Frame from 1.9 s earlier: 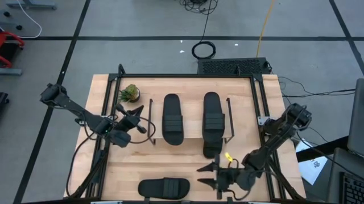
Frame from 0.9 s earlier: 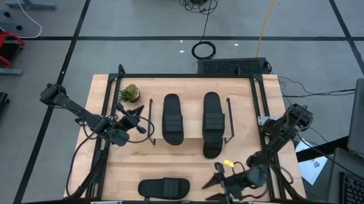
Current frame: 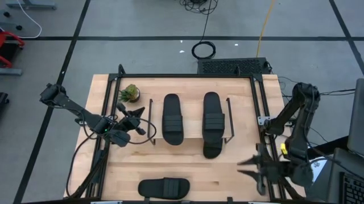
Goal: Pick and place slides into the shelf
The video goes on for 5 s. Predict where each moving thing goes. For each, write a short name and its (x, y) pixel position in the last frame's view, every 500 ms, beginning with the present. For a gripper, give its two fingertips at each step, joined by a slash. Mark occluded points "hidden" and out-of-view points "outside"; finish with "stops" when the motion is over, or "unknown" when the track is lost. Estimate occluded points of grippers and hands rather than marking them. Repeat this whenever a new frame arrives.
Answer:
robot's right gripper: (237, 170)/(237, 165) (216, 188)/(216, 186) (192, 186)/(193, 182) (189, 185)/(187, 179) (183, 197)/(181, 187) (181, 197)/(182, 189) (178, 193)/(179, 187) (176, 188)/(178, 183) (176, 184)/(178, 180) (172, 183)/(174, 178) (170, 182)/(172, 177)

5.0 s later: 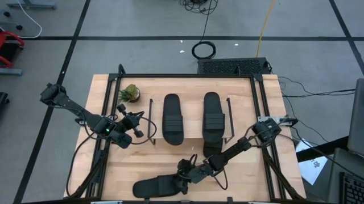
black slide sandal: (159, 186) (156, 187) (154, 187) (154, 187) (154, 187) (154, 187) (154, 186) (156, 184) (157, 182) (157, 179) (157, 177)
robot's left gripper: (144, 111)/(144, 112) (144, 112)/(145, 112) (145, 112)/(145, 113) (142, 135)/(142, 136) (136, 176)/(136, 176) (149, 189)/(149, 189) (155, 182)/(155, 182) (157, 180)/(157, 180) (159, 180)/(159, 180) (161, 180)/(161, 180) (154, 175)/(154, 175)
robot's right gripper: (170, 183)/(171, 178) (167, 182)/(168, 178) (167, 182)/(167, 182) (170, 182)/(170, 182) (170, 181)/(170, 181) (170, 181)/(170, 181) (170, 188)/(170, 185) (169, 184)/(170, 181) (166, 179)/(167, 176) stops

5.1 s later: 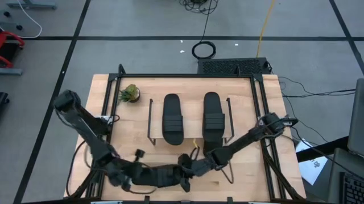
black slide sandal: (158, 176) (172, 178) (179, 165) (179, 161) (178, 155) (177, 149) (176, 144) (176, 139) (175, 141) stops
robot's left gripper: (149, 174)/(149, 174) (137, 164)/(137, 164) (134, 164)/(134, 164) (131, 160)/(131, 160) stops
robot's right gripper: (169, 178)/(169, 178) (184, 182)/(184, 182) (188, 173)/(188, 173) (188, 168)/(188, 168) (185, 161)/(185, 161) (184, 156)/(184, 156) (180, 147)/(180, 147) (181, 144)/(181, 144) (177, 148)/(178, 148) (174, 150)/(178, 150) (172, 155)/(177, 156)

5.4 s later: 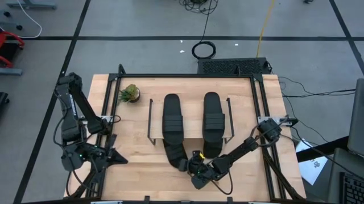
robot's left gripper: (128, 163)/(128, 163) (127, 163)/(127, 163) (137, 154)/(137, 154) (142, 163)/(142, 163) (162, 177)/(162, 177) (176, 164)/(176, 164) (177, 164)/(177, 164) (176, 161)/(176, 167) (177, 148)/(178, 160) (176, 146)/(176, 156) (174, 152)/(174, 152)
robot's right gripper: (173, 161)/(177, 162) (178, 182)/(179, 172) (195, 171)/(197, 167) (231, 152)/(231, 152) (239, 145)/(239, 145) (237, 152)/(237, 152) (237, 155)/(237, 155) stops

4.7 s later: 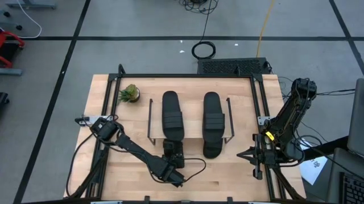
robot's left gripper: (174, 149)/(174, 154) (175, 150)/(175, 151) (178, 147)/(178, 147) (179, 142)/(179, 142) (179, 145)/(179, 145) (180, 147)/(180, 153) (181, 151)/(180, 162) (184, 176)/(184, 179) (187, 172)/(187, 172) (181, 165)/(181, 165) (178, 162)/(178, 162)

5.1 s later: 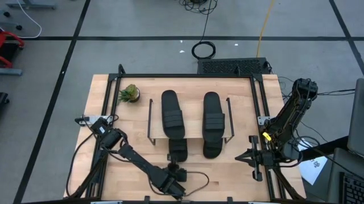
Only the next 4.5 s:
robot's left gripper: (178, 165)/(178, 165) (188, 189)/(188, 189) (199, 143)/(199, 143) (177, 103)/(177, 103) (152, 77)/(152, 77) (144, 97)/(144, 97) (141, 106)/(141, 106) (148, 119)/(148, 119) (143, 122)/(143, 122) (142, 124)/(142, 124)
robot's right gripper: (235, 159)/(235, 159) (233, 168)/(233, 168) (222, 128)/(222, 128) (238, 100)/(238, 100) (250, 98)/(250, 98) (254, 102)/(254, 102) (249, 114)/(249, 114) (238, 118)/(238, 118) (236, 122)/(236, 122) (235, 123)/(235, 123)

